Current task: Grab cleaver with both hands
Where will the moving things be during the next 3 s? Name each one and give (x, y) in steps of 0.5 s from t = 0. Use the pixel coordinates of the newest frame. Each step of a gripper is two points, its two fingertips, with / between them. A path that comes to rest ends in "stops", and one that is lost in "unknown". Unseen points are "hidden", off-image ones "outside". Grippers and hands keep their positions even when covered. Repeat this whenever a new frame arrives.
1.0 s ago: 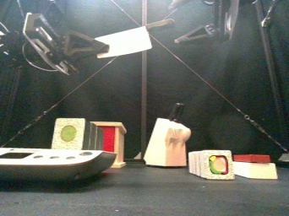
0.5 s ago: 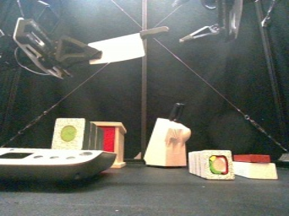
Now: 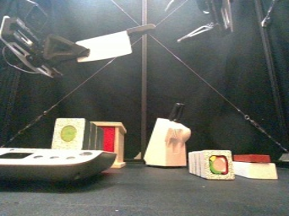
white-bladed cleaver with dark handle: (109, 45) (107, 45) (106, 50) (106, 55) (106, 56) (106, 58) (106, 60)
left gripper: (89, 54)/(90, 51) (86, 54)/(87, 51) (86, 58)/(87, 55) (85, 62)/(86, 60) (85, 64)/(87, 61) (85, 65)/(87, 62) (85, 66)/(87, 63)
right gripper: (165, 11)/(177, 41) (172, 26)/(187, 50) (168, 24)/(175, 56) (156, 27)/(157, 53) (146, 31)/(145, 58) (142, 39)/(143, 56) (139, 47)/(140, 55)

